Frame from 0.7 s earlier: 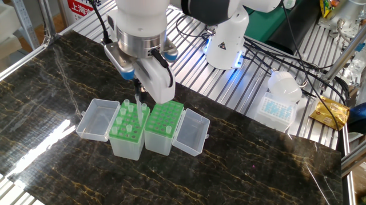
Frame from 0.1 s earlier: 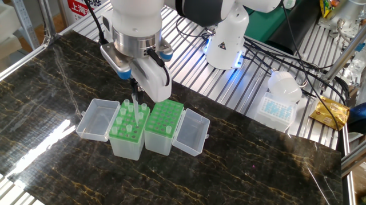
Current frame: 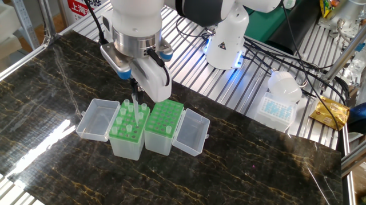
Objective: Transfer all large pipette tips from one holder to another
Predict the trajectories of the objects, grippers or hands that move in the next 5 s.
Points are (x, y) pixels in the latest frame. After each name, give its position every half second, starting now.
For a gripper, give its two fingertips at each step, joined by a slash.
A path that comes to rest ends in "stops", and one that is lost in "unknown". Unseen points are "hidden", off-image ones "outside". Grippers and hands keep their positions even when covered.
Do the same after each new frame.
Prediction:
large translucent pipette tip: (136, 110) (136, 111) (137, 112) (137, 113) (137, 114) (138, 115) (140, 128) (140, 132) stops
gripper: (138, 97)/(139, 98) (138, 97)/(139, 99) (139, 99)/(140, 100) (138, 103)/(140, 105) (138, 104)/(139, 105) (138, 104)/(139, 105) (138, 104)/(139, 105) (138, 104)/(139, 105) (136, 94)/(151, 115) (152, 97)/(165, 120) (160, 102)/(172, 125)

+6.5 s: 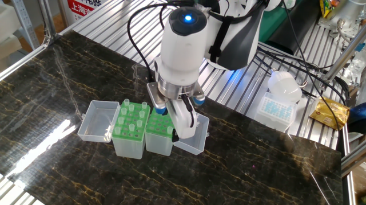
large translucent pipette tip: (169, 138) (169, 138) (169, 138) (169, 138) (169, 138) (169, 138) (169, 138) (170, 136) (171, 133) (171, 127) (170, 121)
gripper: (166, 116)/(176, 139) (167, 118)/(176, 141) (168, 120)/(177, 143) (168, 120)/(177, 143) (168, 120)/(177, 143) (168, 120)/(177, 143) (168, 120)/(177, 143) (172, 130)/(173, 132) (173, 125)/(174, 127) (174, 118)/(175, 120) (173, 109)/(174, 111)

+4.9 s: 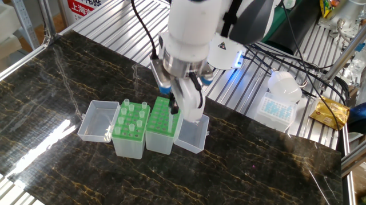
large translucent pipette tip: (170, 122) (169, 116) (166, 111) (161, 111) (156, 113) (151, 115) (145, 117) (139, 119) (136, 120) stops
gripper: (174, 111)/(174, 113) (171, 102)/(171, 104) (167, 97)/(168, 99) (163, 96)/(163, 98) (156, 99)/(157, 101) (149, 101)/(150, 103) (144, 103)/(145, 105) (139, 105)/(140, 107) (136, 106)/(137, 108) stops

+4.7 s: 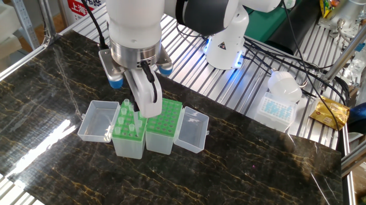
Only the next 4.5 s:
large translucent pipette tip: (137, 121) (137, 122) (137, 123) (137, 123) (137, 124) (138, 136) (138, 141) stops
gripper: (136, 106)/(137, 108) (137, 107)/(138, 109) (136, 108)/(137, 110) (137, 107)/(137, 109) (137, 107)/(137, 109) (137, 107)/(137, 109) (134, 100)/(141, 117) (135, 94)/(149, 119) (137, 93)/(157, 114) (141, 91)/(165, 109)

